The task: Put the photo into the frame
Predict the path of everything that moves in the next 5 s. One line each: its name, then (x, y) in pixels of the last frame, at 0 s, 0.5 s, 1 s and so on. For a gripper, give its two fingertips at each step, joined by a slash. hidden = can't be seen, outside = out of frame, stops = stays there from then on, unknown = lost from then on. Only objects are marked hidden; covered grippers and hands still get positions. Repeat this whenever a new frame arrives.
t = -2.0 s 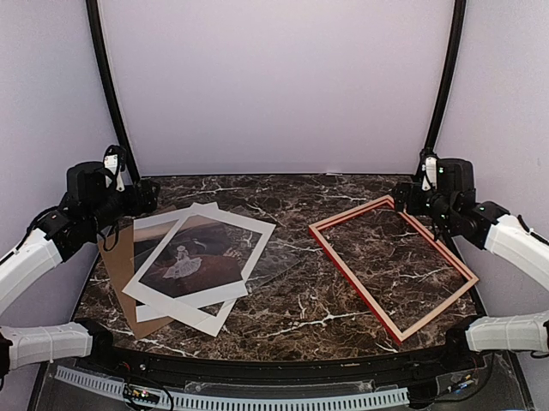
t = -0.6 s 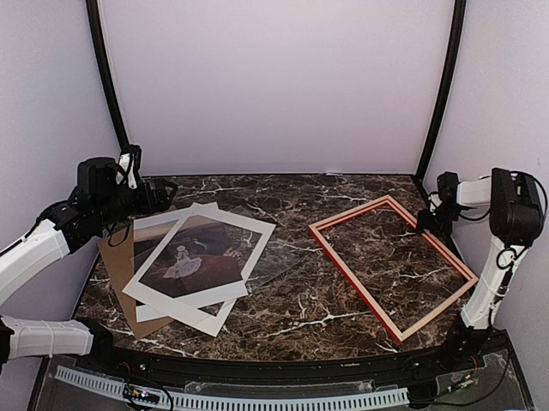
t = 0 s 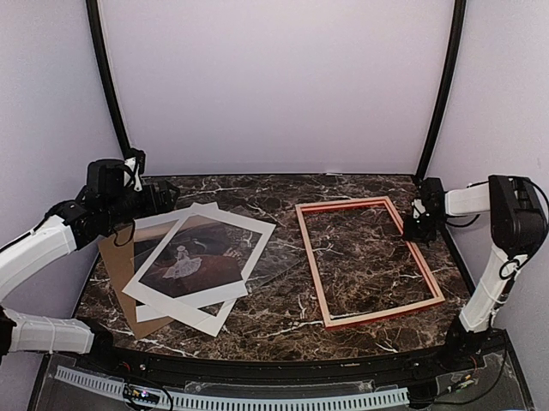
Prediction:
red wooden picture frame: (365, 259) (348, 259) (348, 259) (348, 259) (348, 259) (349, 258) (355, 256) (362, 256) (366, 256) stops
white mat border: (201, 265) (191, 265) (191, 265) (191, 265) (191, 266) (194, 269) (203, 273) (207, 275) stops
clear acrylic sheet: (220, 261) (207, 261) (207, 261) (207, 261) (206, 262) (205, 265) (222, 270) (232, 272) stops
robot's left gripper: (150, 197)/(179, 191) (160, 221)/(190, 216) (162, 219)/(189, 212) (172, 220)/(198, 216) (179, 221)/(202, 217) (177, 232)/(195, 227) (191, 253)/(207, 249) (181, 249)/(202, 244) (182, 252)/(204, 247) (185, 260)/(207, 254) (192, 265)/(211, 257)
robot's right gripper: (404, 237)/(412, 238) (382, 238)/(399, 239) (324, 238)/(347, 236) (245, 288)/(267, 281) (240, 281)/(263, 276) (250, 256)/(272, 255) (252, 240)/(273, 239) (272, 257)/(294, 255) (282, 262)/(305, 259) (281, 263)/(304, 262) (277, 263)/(299, 263)

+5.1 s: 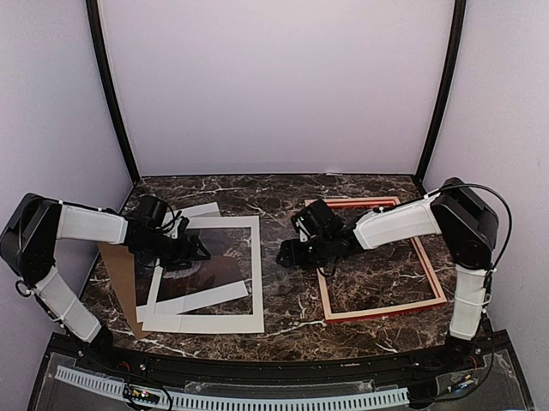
red wooden picture frame: (371, 257) (371, 257) (371, 257) (371, 257) (371, 257) (371, 257) (371, 257) (371, 257) (371, 257) (356, 264) (337, 272)
clear acrylic sheet: (237, 273) (237, 272) (237, 271) (234, 267) (229, 262) (229, 260) (229, 261) (227, 256) (218, 242) (206, 223) (196, 206)
robot's left gripper: (193, 266)/(210, 257) (194, 262)/(207, 252) (198, 249)/(206, 241) (197, 248)/(206, 241) (201, 246)/(209, 239) (197, 243)/(206, 236) (197, 244)/(201, 242) (196, 239)/(196, 239) (188, 214)/(188, 214) (178, 194)/(179, 193) (169, 172)/(170, 172)
robot's right gripper: (277, 263)/(299, 263) (277, 262)/(299, 263) (277, 263)/(299, 263) (277, 264)/(298, 263) (269, 272)/(289, 270) (269, 273)/(288, 272) (269, 274)/(288, 272) (287, 277)/(309, 274) (310, 278)/(333, 275) (290, 291)/(313, 287) (254, 300)/(278, 295)

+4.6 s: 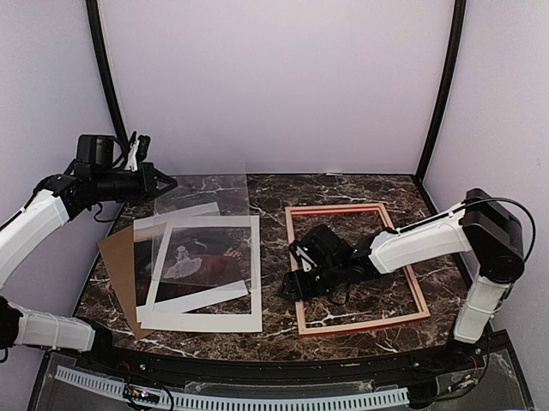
red wooden picture frame: (351, 267) (331, 274) stops
clear acrylic sheet: (202, 218) (193, 202) (231, 190) (293, 218) (347, 245) (346, 260) (338, 269) (334, 271) stops
robot's left gripper: (175, 184)/(176, 184) (169, 170)/(170, 169) (198, 162)/(198, 161) (281, 209)/(281, 208) (316, 212)/(316, 212) (312, 232)/(312, 231) (302, 251)/(302, 250) (298, 256)/(298, 256) (297, 255)/(297, 255) stops
robot's right gripper: (280, 295)/(302, 291) (259, 296)/(283, 291) (343, 242)/(369, 243) (392, 224)/(420, 231) (396, 221)/(424, 230) (395, 219)/(423, 228) (380, 231)/(407, 237) (374, 241)/(400, 246) stops

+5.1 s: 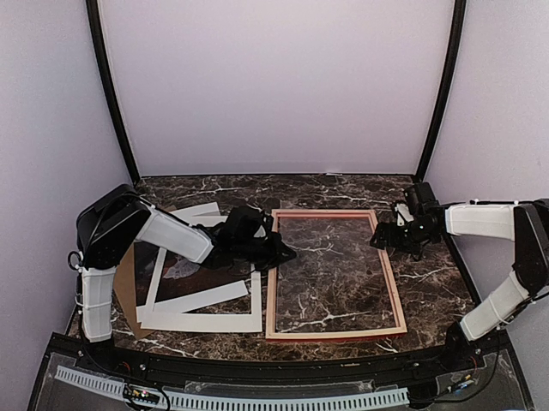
robot's left gripper: (293, 255)/(294, 254) (293, 254)/(294, 254) (294, 255)/(297, 254) (291, 260)/(300, 255) (291, 260)/(302, 253) (291, 260)/(304, 252) (284, 257)/(299, 251) (275, 246)/(292, 242) (256, 233)/(276, 234) (178, 216)/(209, 215) (148, 244)/(175, 238)
robot's right gripper: (370, 243)/(396, 248) (370, 243)/(396, 248) (369, 244)/(394, 248) (353, 246)/(378, 248) (318, 254)/(342, 254) (316, 255)/(340, 255) (316, 256)/(340, 255) (316, 256)/(340, 255) (336, 242)/(363, 242) (334, 234)/(362, 233) (242, 255)/(268, 248)

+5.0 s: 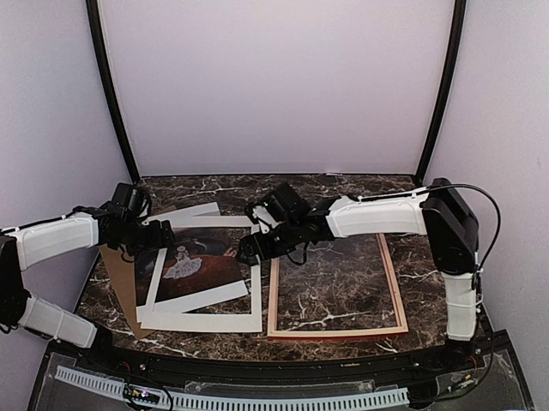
red wooden picture frame: (333, 273) (340, 272) (348, 271) stops
white mat border: (206, 274) (206, 274) (206, 274) (208, 274) (213, 270) (217, 268) (217, 268) (217, 267) (221, 269) (222, 260) (221, 253)
clear acrylic sheet: (333, 272) (340, 271) (348, 271) stops
robot's left gripper: (149, 245)/(175, 239) (146, 254)/(171, 247) (150, 262)/(170, 256) (158, 257)/(174, 253) (168, 259)/(178, 255) (172, 260)/(180, 257) (177, 260)/(181, 259) (178, 256)/(178, 256) (174, 257)/(175, 257) (172, 250)/(172, 250) (173, 250)/(173, 250)
robot's right gripper: (238, 259)/(264, 251) (245, 271)/(271, 264) (247, 270)/(273, 264) (243, 267)/(266, 264) (242, 267)/(263, 264) (242, 267)/(263, 264) (242, 267)/(263, 264) (243, 266)/(264, 263) (251, 266)/(274, 263) (257, 248)/(282, 245) (252, 247)/(272, 247)

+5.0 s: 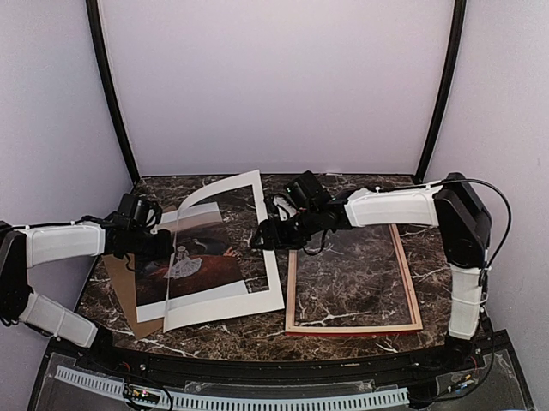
white mat border: (220, 253) (219, 256) (242, 256) (326, 248) (353, 260) (352, 261) stops
robot's left gripper: (173, 250)/(173, 250) (174, 252)/(175, 252) (169, 247)/(184, 244) (171, 225)/(190, 220) (174, 228)/(195, 223) (178, 226)/(198, 222) (179, 226)/(202, 222) stops
robot's right gripper: (252, 246)/(272, 247) (255, 237)/(263, 238) (277, 234)/(277, 234) (370, 231)/(370, 231) (398, 246)/(398, 246) (393, 246)/(393, 246) (391, 247)/(392, 247) (391, 249)/(391, 249) (391, 250)/(392, 249) (385, 249)/(388, 248) (383, 252)/(390, 251)

